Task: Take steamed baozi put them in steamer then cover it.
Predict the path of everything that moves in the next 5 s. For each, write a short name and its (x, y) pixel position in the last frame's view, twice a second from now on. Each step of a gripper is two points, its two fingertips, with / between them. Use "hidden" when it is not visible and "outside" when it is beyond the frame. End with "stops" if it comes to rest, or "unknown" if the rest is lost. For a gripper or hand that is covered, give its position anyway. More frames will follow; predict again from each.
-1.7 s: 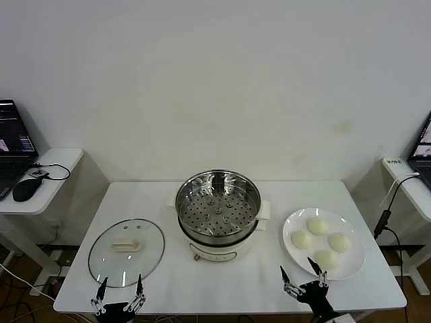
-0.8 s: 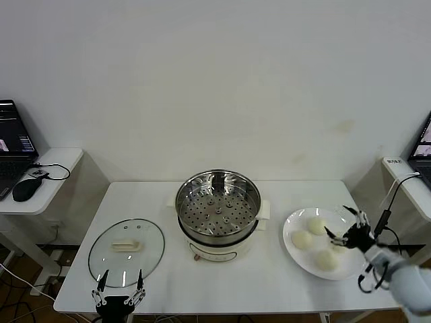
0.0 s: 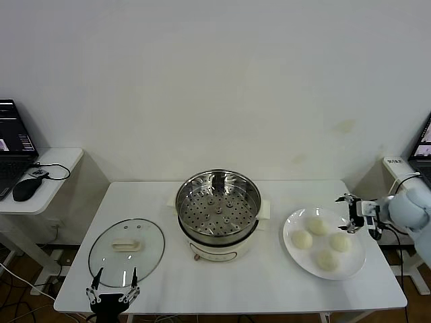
white baozi: (318, 226) (318, 226) (318, 226) (318, 226) (317, 218) (304, 192) (259, 170) (215, 180) (214, 188) stops
robot's left gripper: (102, 270)/(134, 269) (97, 269)/(130, 268) (96, 268)/(129, 267) (96, 268)/(129, 267) (95, 267)/(128, 266) (98, 262)/(131, 261) (93, 259)/(126, 259) (88, 259)/(122, 257) (87, 258)/(121, 256) (85, 259)/(120, 256) (89, 255)/(123, 254)
robot's right gripper: (334, 206)/(337, 230) (320, 212)/(325, 234) (316, 217)/(321, 237) (318, 219)/(321, 234) (319, 211)/(322, 225) (297, 171)/(300, 186) (239, 164)/(246, 178) (210, 177)/(222, 188) (210, 184)/(223, 193) (207, 179)/(227, 192) (250, 163)/(262, 186)

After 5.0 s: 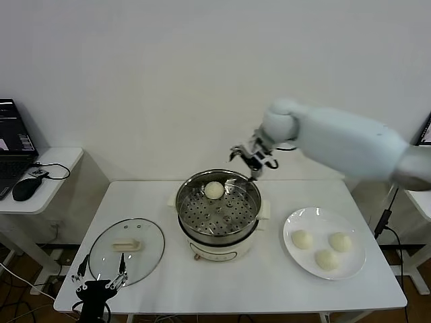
white baozi: (302, 239) (302, 239) (302, 239) (302, 239) (301, 238) (303, 230) (294, 201) (248, 182) (208, 192) (195, 202) (194, 205)
robot's left gripper: (89, 255)/(123, 254) (90, 253)/(123, 253) (89, 257)/(122, 256) (86, 257)/(120, 256) (87, 257)/(120, 256) (86, 257)/(120, 255) (86, 252)/(120, 251) (80, 248)/(115, 247) (78, 247)/(113, 245) stops
robot's right gripper: (250, 163)/(262, 186) (304, 195)/(312, 219) (317, 224)/(324, 249) (306, 225)/(311, 248) (301, 231)/(304, 249) (304, 226)/(307, 241) (292, 181)/(293, 198) (236, 172)/(237, 190) (202, 190)/(203, 207) (195, 196)/(196, 215) (215, 176)/(220, 199)

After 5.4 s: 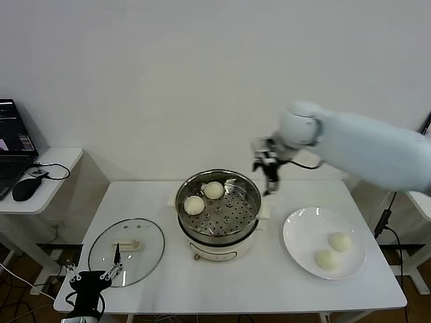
white baozi: (327, 260) (327, 260) (327, 260) (327, 260) (327, 258) (328, 246) (305, 207) (258, 183) (225, 195) (220, 207) (216, 220)
robot's right gripper: (271, 177)/(280, 202) (316, 216)/(326, 241) (329, 239)/(338, 264) (329, 248)/(337, 271) (326, 249)/(331, 268) (328, 238)/(332, 255) (307, 189)/(310, 206) (243, 171)/(249, 188) (213, 199)/(225, 213) (210, 213)/(225, 224) (208, 203)/(228, 219)

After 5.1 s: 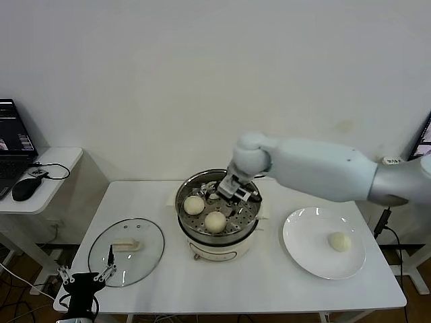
white baozi: (339, 242) (339, 242) (339, 242) (339, 242) (339, 242) (340, 240) (326, 231) (291, 213) (255, 194) (238, 197) (236, 203)
robot's right gripper: (212, 196)/(232, 214) (266, 178)/(278, 202) (318, 205)/(326, 229) (339, 223)/(346, 247) (340, 230)/(346, 253) (338, 233)/(343, 251) (341, 222)/(345, 238) (305, 179)/(308, 197) (251, 174)/(253, 191) (239, 191)/(239, 207) (238, 191)/(238, 212)

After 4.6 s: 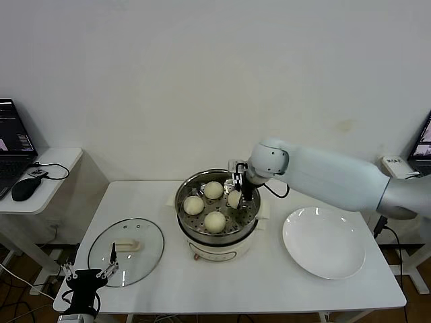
robot's left gripper: (78, 245)/(113, 244) (79, 245)/(114, 244) (81, 244)/(115, 243) (85, 245)/(120, 245) (82, 241)/(115, 246) (105, 247)/(122, 262) (111, 235)/(121, 251) (113, 225)/(120, 241) (108, 227)/(116, 243) (114, 231)/(121, 247) (115, 223)/(122, 239)
robot's right gripper: (240, 193)/(240, 209) (238, 188)/(237, 211) (239, 173)/(232, 197) (258, 164)/(240, 183) (314, 200)/(288, 208) (352, 240)/(323, 240) (365, 259)/(335, 257) (369, 267)/(339, 264) (363, 269)/(334, 266) (362, 271)/(332, 268) (361, 273)/(332, 270)

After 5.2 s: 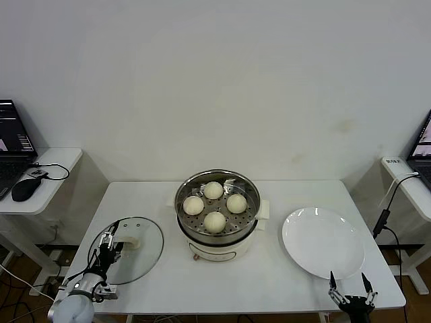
glass lid with cream handle: (126, 250) (125, 250) (117, 247) (104, 240) (117, 219) (153, 203) (183, 197) (204, 200) (215, 202) (218, 203) (219, 203)
robot's left gripper: (117, 221)/(123, 237) (121, 222)/(125, 233) (118, 226)/(119, 227) (98, 218)/(99, 219) (108, 192)/(109, 194) (148, 176)/(149, 177) (184, 169)/(184, 171) (204, 172)/(204, 173) (215, 175)/(215, 177) (219, 178)/(219, 179) (218, 173)/(219, 182)
robot's right gripper: (361, 274)/(332, 271) (360, 274)/(331, 272) (358, 273)/(329, 271) (352, 269)/(323, 269) (344, 266)/(315, 268) (336, 264)/(308, 267) (329, 265)/(301, 268) (326, 267)/(299, 271) (322, 268)/(295, 272) (319, 268)/(293, 273) (317, 268)/(291, 274)

